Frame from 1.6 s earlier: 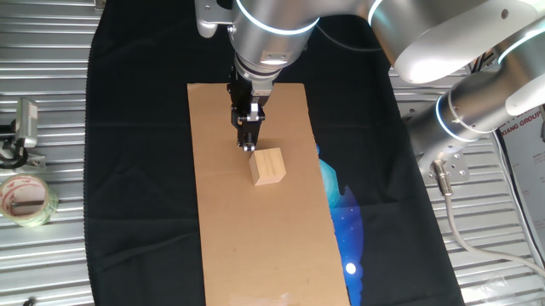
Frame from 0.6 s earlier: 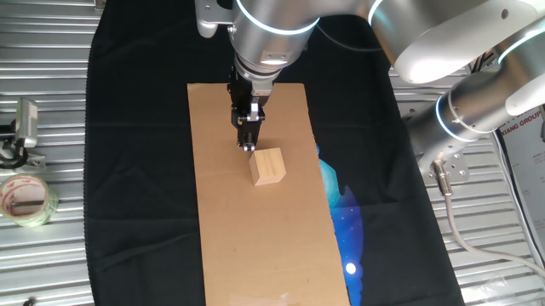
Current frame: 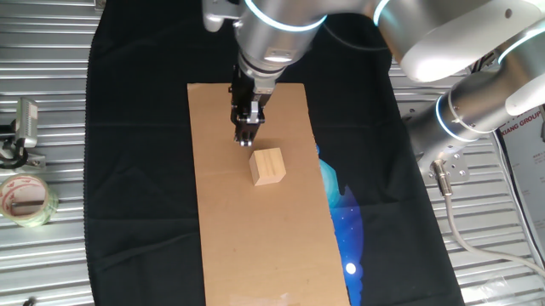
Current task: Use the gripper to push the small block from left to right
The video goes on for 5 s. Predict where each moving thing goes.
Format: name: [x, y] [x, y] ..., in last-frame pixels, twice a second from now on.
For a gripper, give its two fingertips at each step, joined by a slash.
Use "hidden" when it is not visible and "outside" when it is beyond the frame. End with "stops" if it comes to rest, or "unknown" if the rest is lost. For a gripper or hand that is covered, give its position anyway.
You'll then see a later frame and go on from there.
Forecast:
gripper: [240, 140]/[236, 100] [238, 132]/[236, 113] [238, 122]/[238, 122] [238, 122]/[238, 122] [244, 124]/[244, 124] [247, 126]/[247, 126] [254, 128]/[254, 128] [258, 130]/[258, 130] [256, 133]/[256, 133] stops

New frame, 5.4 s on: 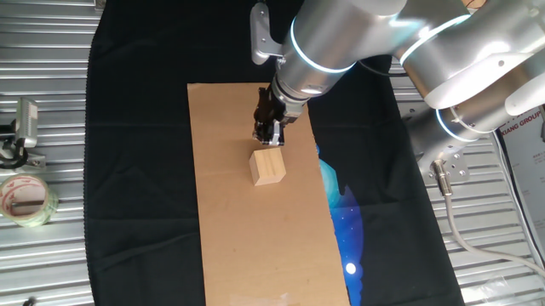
gripper: [257, 135]/[257, 135] [256, 135]/[256, 135] [256, 135]/[256, 135] [256, 136]/[256, 136] [257, 135]/[257, 135] [256, 136]/[256, 136] [256, 135]/[256, 135] [257, 135]/[257, 135] [256, 135]/[256, 135] [260, 131]/[260, 131] [268, 132]/[268, 132]

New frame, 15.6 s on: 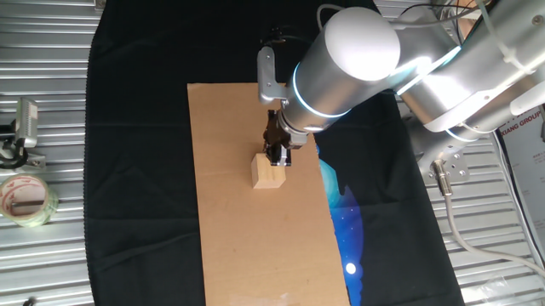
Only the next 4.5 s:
gripper: [266, 151]/[266, 151] [267, 151]/[267, 151] [267, 151]/[267, 151] [267, 153]/[267, 153] [267, 153]/[267, 153] [267, 154]/[267, 154] [266, 150]/[266, 150] [267, 144]/[267, 144] [272, 138]/[272, 138] [274, 137]/[274, 137]

